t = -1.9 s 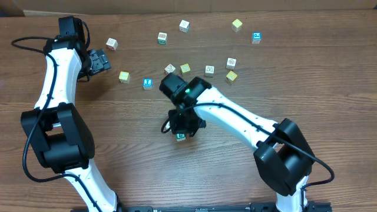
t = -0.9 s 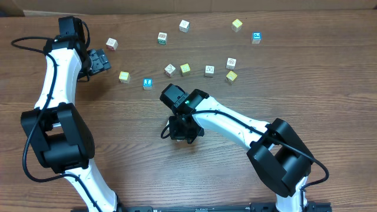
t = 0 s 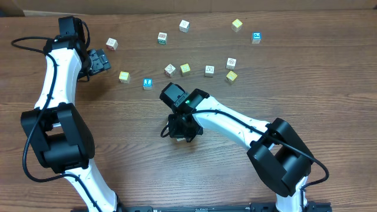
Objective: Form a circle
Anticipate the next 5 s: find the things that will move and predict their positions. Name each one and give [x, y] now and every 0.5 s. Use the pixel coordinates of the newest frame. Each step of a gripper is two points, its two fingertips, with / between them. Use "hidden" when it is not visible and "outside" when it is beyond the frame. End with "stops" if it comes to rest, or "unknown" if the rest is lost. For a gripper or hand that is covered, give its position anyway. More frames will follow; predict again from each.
robot's right gripper: [180, 136]/[180, 136] [181, 135]/[181, 135] [181, 133]/[183, 133] [179, 133]/[182, 133] [179, 133]/[181, 133] [191, 128]/[192, 128] [191, 134]/[192, 134] [188, 134]/[190, 134] [189, 136]/[191, 136] [205, 130]/[206, 130] [218, 117]/[228, 118]

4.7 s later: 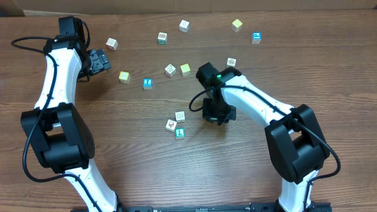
white picture block: [231, 64] hidden hidden [231, 64] [231, 64] [231, 64] [219, 58] [188, 41] [178, 38] stops
robot's right gripper: [213, 122]/[218, 122] [223, 114]/[233, 114] [236, 73]/[248, 75] [240, 40]/[253, 43] [230, 60]/[244, 63] [229, 62]/[239, 63] [234, 65]/[239, 66] [238, 72]/[243, 73] [224, 60]/[242, 62] [204, 71]/[220, 72] [205, 72]/[216, 72]

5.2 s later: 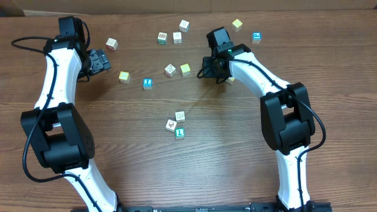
white block with green side: hidden hidden [224, 94] [212, 109] [200, 124] [193, 128] hidden hidden hidden hidden hidden
robot's right gripper: [207, 71]/[215, 71] [215, 62]/[221, 62] [222, 90]/[228, 90] [206, 122]/[212, 122] [196, 126]/[202, 125] [193, 127]/[201, 126] [192, 126]/[201, 125] [193, 130]/[202, 129] [196, 140]/[199, 140] [195, 140]/[195, 140] [190, 140]/[190, 140]

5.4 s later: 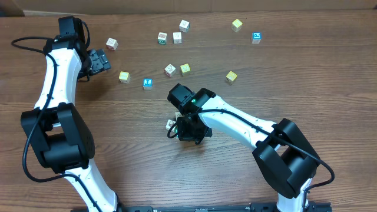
robot's right gripper: [190, 139]/[190, 139] [192, 140]/[192, 140] [192, 139]/[192, 139] [194, 135]/[194, 135] [193, 135]/[194, 135] [196, 133]/[197, 133] [195, 133]/[197, 133] [195, 134]/[197, 134] [196, 122]/[200, 121] [200, 112]/[200, 112] [201, 109]/[201, 109]

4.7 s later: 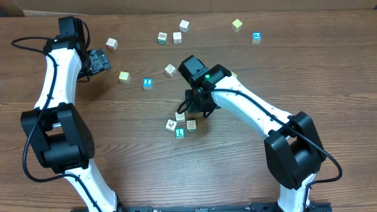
robot's right gripper: [198, 108]/[198, 108] [200, 108]/[200, 108] [206, 117]/[206, 117] [203, 126]/[203, 126] [200, 127]/[200, 127] [199, 127]/[199, 127] [198, 126]/[198, 126] [197, 125]/[197, 125] [197, 125]/[197, 125] [197, 125]/[197, 125] [197, 113]/[197, 113]

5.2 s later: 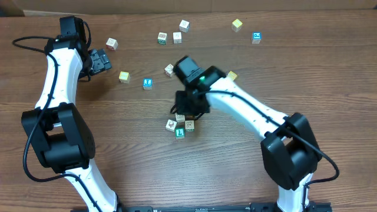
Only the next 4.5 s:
robot's right gripper: [185, 112]/[185, 112] [159, 116]/[159, 116] [153, 123]/[153, 123] [159, 126]/[159, 126] [163, 124]/[163, 124] [166, 125]/[166, 125] [167, 126]/[167, 126] [167, 126]/[167, 126] [170, 128]/[170, 128] [179, 129]/[179, 129]

